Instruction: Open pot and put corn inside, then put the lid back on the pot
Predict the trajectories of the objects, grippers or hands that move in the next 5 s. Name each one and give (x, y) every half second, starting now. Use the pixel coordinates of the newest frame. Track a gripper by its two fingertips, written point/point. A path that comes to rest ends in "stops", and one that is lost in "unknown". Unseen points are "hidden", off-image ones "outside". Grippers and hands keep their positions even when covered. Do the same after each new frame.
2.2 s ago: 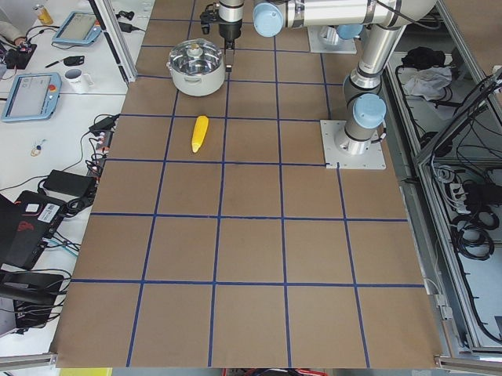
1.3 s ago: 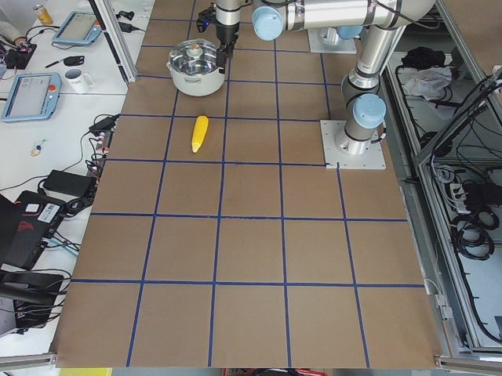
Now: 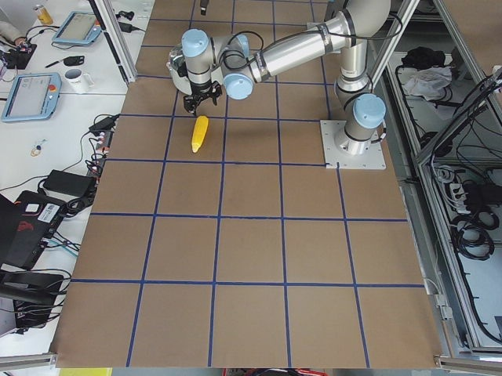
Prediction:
yellow corn cob: (199, 133) (199, 133) (199, 133) (199, 133) (199, 133) (199, 133) (197, 131) (194, 127) (191, 116) (192, 87) (193, 67)
right gripper: (196, 116)/(193, 112) (199, 120)/(192, 118) (203, 125)/(192, 123) (205, 128)/(192, 128) (205, 130)/(193, 130) (205, 133)/(193, 132) (203, 129)/(192, 129) (200, 124)/(189, 124) (198, 112)/(187, 112) (198, 83)/(187, 82) (199, 63)/(189, 61)
left gripper: (203, 15)/(204, 9) (198, 29)/(199, 23) (194, 43)/(195, 37) (191, 52)/(192, 46) (191, 52)/(193, 47) (192, 53)/(193, 48) (192, 51)/(193, 47) (191, 48)/(192, 44) (191, 46)/(191, 42) outside outside

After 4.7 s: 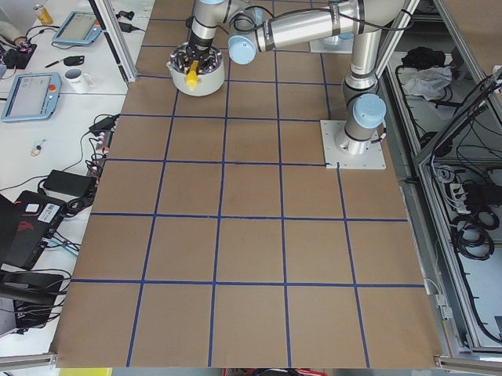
yellow corn cob: (192, 75) (194, 61) (195, 53) (195, 57) (196, 62) (198, 65) stops
right gripper: (198, 70)/(187, 69) (200, 58)/(190, 55) (201, 50)/(192, 47) (203, 53)/(192, 49) (205, 56)/(193, 52) (205, 53)/(193, 49) (204, 50)/(195, 46) (203, 59)/(198, 53) (214, 69)/(212, 62) (222, 71)/(221, 65) (230, 73)/(229, 66)

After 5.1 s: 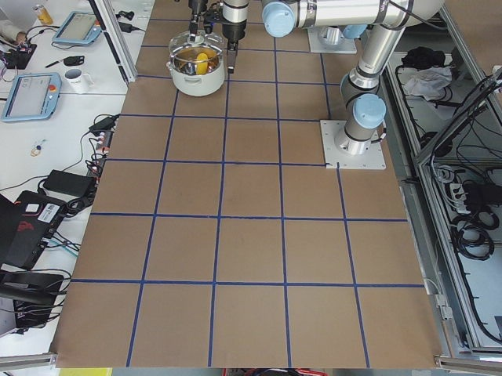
glass pot lid: (195, 45) (196, 49) (196, 53) stops
left gripper: (192, 42)/(194, 38) (193, 45)/(195, 41) (195, 49)/(195, 45) stops

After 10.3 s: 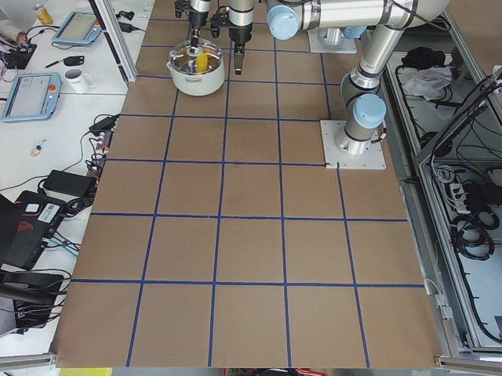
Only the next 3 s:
left gripper: (192, 53)/(194, 49) (193, 54)/(194, 48) (196, 46)/(197, 40) (202, 31)/(203, 25) outside outside outside

